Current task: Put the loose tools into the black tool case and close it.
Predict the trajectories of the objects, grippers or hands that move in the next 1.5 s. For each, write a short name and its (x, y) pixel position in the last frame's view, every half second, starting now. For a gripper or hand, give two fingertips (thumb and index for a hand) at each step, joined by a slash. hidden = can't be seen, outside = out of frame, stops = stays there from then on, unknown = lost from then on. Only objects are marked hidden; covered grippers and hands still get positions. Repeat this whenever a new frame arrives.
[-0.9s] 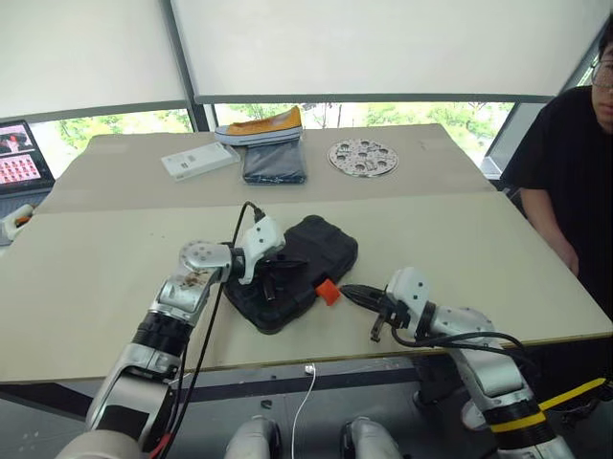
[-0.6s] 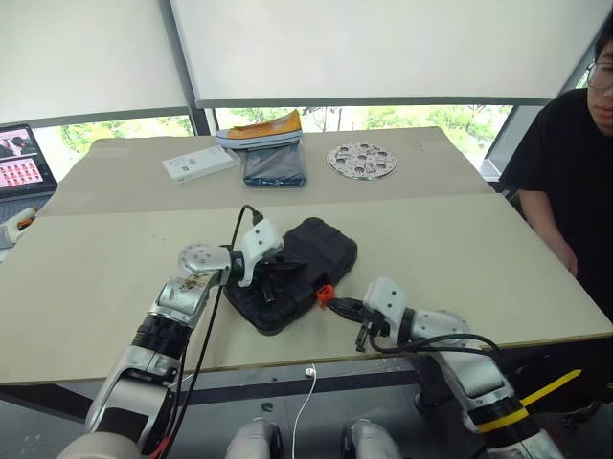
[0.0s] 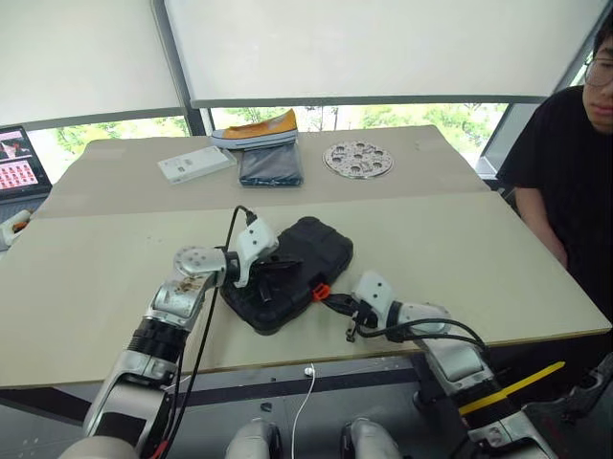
left gripper: (303, 262)/(302, 260) (299, 264)/(298, 262) (302, 267)/(301, 265) (285, 264)/(284, 261)
right gripper: (322, 301)/(323, 298) (318, 273)/(319, 271) (329, 282)/(330, 279) (324, 303)/(325, 300)
human hand on the right: outside outside (541, 377)/(553, 391) (554, 354)/(564, 367)

